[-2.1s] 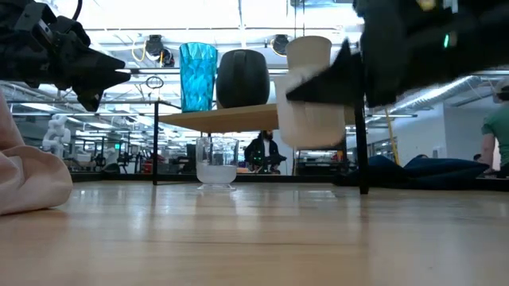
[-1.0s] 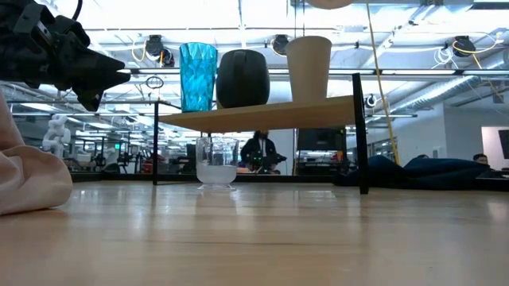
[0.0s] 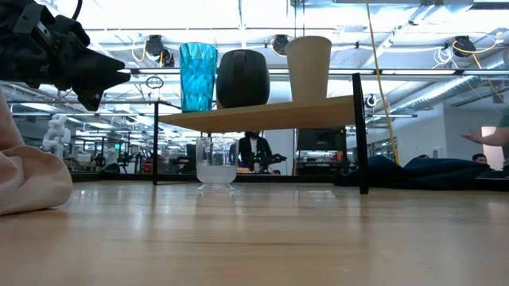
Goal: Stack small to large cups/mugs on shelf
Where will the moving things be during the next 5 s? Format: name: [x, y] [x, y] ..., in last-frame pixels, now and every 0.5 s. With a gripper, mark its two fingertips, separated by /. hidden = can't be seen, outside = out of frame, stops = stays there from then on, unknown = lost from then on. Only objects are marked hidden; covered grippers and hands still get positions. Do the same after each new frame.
white mug: hidden hidden hidden hidden hidden [393, 3] [386, 3] [358, 16] [331, 29] [303, 49] [298, 62]
robot's left gripper: [130, 77]/[124, 67] [131, 73]/[125, 63] [132, 65]/[127, 54] stops
robot's right gripper: outside outside outside outside outside outside outside outside [345, 2]/[345, 2] [318, 23]/[318, 23] [313, 40]/[313, 40]

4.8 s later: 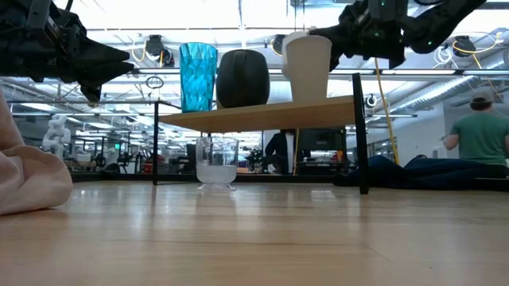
white mug: [300, 56] [295, 71] [292, 80] [289, 87] [288, 87] [288, 88] [287, 91] [285, 94] stops
robot's right gripper: [314, 32]/[314, 32] [309, 51]/[309, 51] [305, 60]/[305, 60] [303, 69]/[303, 69] [304, 67]/[304, 67] [305, 73]/[305, 73] [304, 78]/[304, 78] [302, 78]/[300, 80] [303, 77]/[298, 81] [308, 72]/[301, 78] [310, 77]/[303, 84]

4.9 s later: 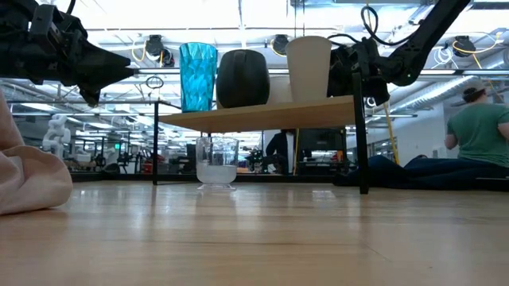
robot's left gripper: [134, 71]/[130, 63] [134, 73]/[130, 65] [134, 73]/[130, 64] [133, 71]/[128, 63] [132, 70]/[127, 62] [134, 73]/[129, 63] [141, 73]/[134, 63] [157, 100]/[154, 93] [174, 117]/[171, 111] [187, 141]/[186, 134] [190, 142]/[192, 136]
robot's right gripper: [309, 77]/[303, 83] [314, 72]/[307, 78] [349, 26]/[342, 34] outside/[362, 8] [378, 38]/[375, 48] [366, 16]/[359, 26] outside outside outside outside outside

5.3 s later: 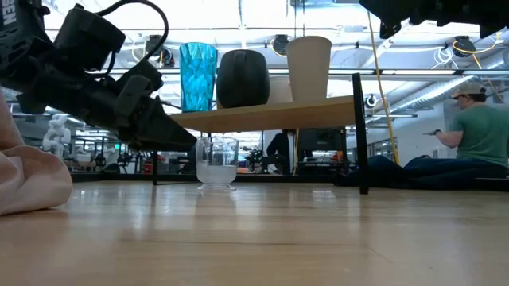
clear footed glass mug: [216, 163] [218, 163] [219, 163] [219, 163] [215, 162] [210, 161] [209, 156] [215, 145] [226, 133] [249, 92] [244, 95]
robot's left gripper: [193, 146]/[196, 140] [207, 150]/[212, 145] [206, 151]/[213, 145] [206, 151]/[213, 146] [207, 151]/[211, 147] [209, 149]/[210, 148] [210, 149]/[210, 149] [208, 124]/[208, 124] [209, 106]/[209, 106] [232, 62]/[232, 62] [224, 75]/[224, 74]
robot's right gripper: outside outside outside/[362, 1] outside/[362, 1] outside/[362, 1] outside/[362, 1] outside/[362, 1] outside outside outside/[350, 3] outside/[332, 0]

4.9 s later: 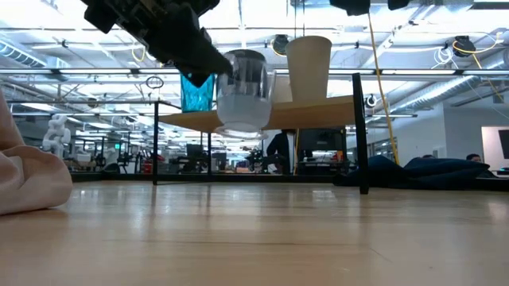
clear footed glass mug: [244, 97] [244, 87] [244, 76] [243, 70] [243, 71] [243, 70] [243, 70] [245, 71] [247, 72] [249, 72] [253, 73]
robot's left gripper: [228, 68]/[228, 68] [218, 51]/[218, 50] [221, 31]/[221, 30] [227, 47]/[227, 47] [224, 47]/[224, 47] [224, 46]/[224, 46] [225, 47]/[224, 47] [225, 49]/[225, 48] [226, 49]/[226, 49] [228, 48]/[226, 47] [232, 43]/[224, 36]
robot's right gripper: outside [344, 2]/[320, 8] [331, 7]/[309, 13] [309, 12]/[287, 15] [286, 34]/[266, 32] [277, 58]/[258, 55] [277, 59]/[260, 57] [273, 58]/[264, 57] [270, 59]/[269, 59] [269, 59]/[269, 59] [271, 63]/[271, 63]

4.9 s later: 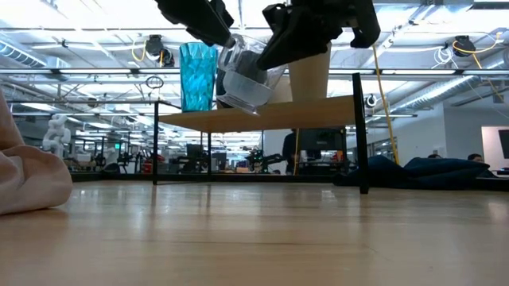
clear footed glass mug: [251, 74] [263, 68] hidden hidden hidden [328, 44] [328, 60] [328, 81] [327, 91] stops
robot's left gripper: [231, 46]/[225, 41] [205, 23]/[195, 13] [140, 45]/[132, 34] [135, 61]/[128, 51] [135, 61]/[128, 51] [135, 61]/[128, 51] [135, 61]/[128, 51] [135, 63]/[128, 53] stops
robot's right gripper: [271, 62]/[271, 62] [280, 54]/[280, 54] [291, 9]/[291, 9] outside outside [328, 19]/[328, 19] [329, 48]/[329, 48] [334, 64]/[334, 64] [336, 74]/[336, 74] [334, 72]/[334, 72] [335, 77]/[335, 77]

